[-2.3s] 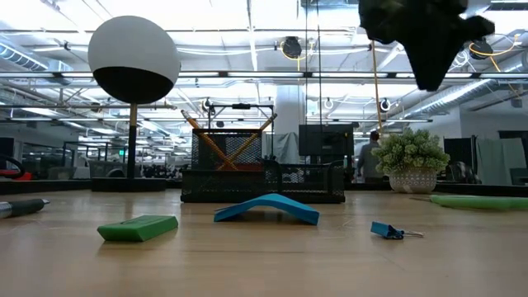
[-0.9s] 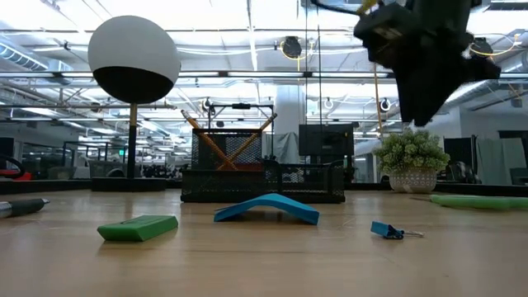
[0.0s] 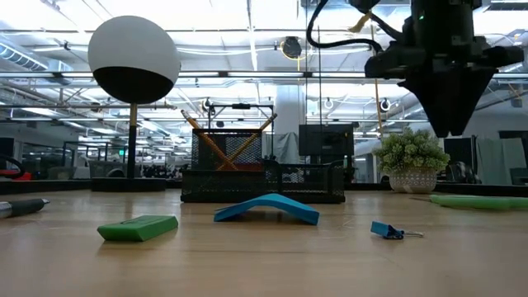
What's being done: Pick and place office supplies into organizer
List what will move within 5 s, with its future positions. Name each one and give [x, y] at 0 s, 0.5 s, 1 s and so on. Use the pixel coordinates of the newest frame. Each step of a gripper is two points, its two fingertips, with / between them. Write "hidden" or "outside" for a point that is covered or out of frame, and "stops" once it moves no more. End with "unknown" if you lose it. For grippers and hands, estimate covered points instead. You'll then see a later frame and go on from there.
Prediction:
green-handled scissors: [474, 201] [474, 201] [474, 201] [474, 201] [474, 201] [474, 201] [475, 201] [476, 200] [476, 197] [474, 176] [452, 142]
robot's right gripper: [441, 137]/[453, 135] [447, 161]/[463, 160] [445, 174]/[469, 173] [450, 192]/[472, 190] [453, 213]/[475, 210] [451, 213]/[471, 210] [452, 212]/[472, 209] [470, 209]/[471, 209] [470, 206]/[472, 206] [465, 179]/[466, 179] [444, 139]/[445, 140]

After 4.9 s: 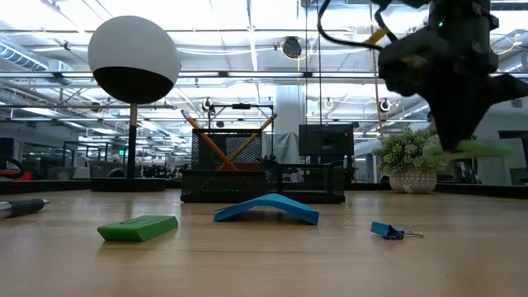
green-handled scissors: [461, 150] [413, 108] [358, 65] [320, 29] [299, 14] hidden hidden hidden hidden hidden hidden
robot's right gripper: [450, 148]/[451, 148] [395, 92]/[396, 93] [340, 38]/[341, 40] outside outside outside outside outside outside outside outside

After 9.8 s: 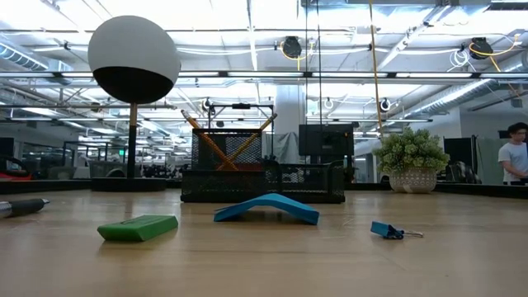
green-handled scissors: hidden hidden hidden hidden hidden hidden [244, 10] [242, 18] [237, 32] [233, 47] [231, 64]
robot's left gripper: outside outside outside outside outside outside outside [251, 22]/[252, 20] [246, 42]/[248, 40] [240, 66]/[242, 63] [240, 71]/[241, 69]

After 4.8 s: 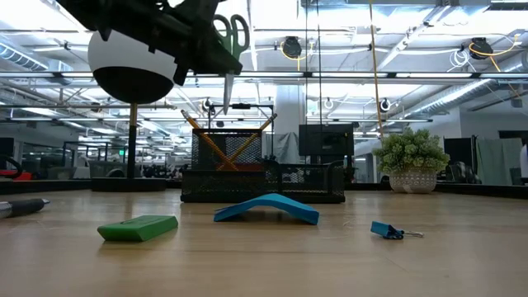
green-handled scissors: [230, 56] [232, 76] [231, 79] [221, 100] [210, 127] stops
robot's left gripper: [241, 69]/[241, 68] [240, 71]/[242, 69] [241, 70]/[242, 68] [242, 95]/[244, 91] [250, 73]/[252, 68] [244, 29]/[245, 13] outside outside outside outside outside

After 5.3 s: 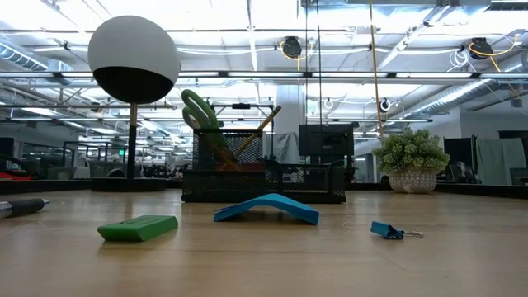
robot's left gripper: outside outside [41, 50]/outside [12, 113]/outside [28, 145]/outside [5, 184]/outside outside outside [4, 225]/outside [26, 220]/outside [72, 208]/[7, 215]

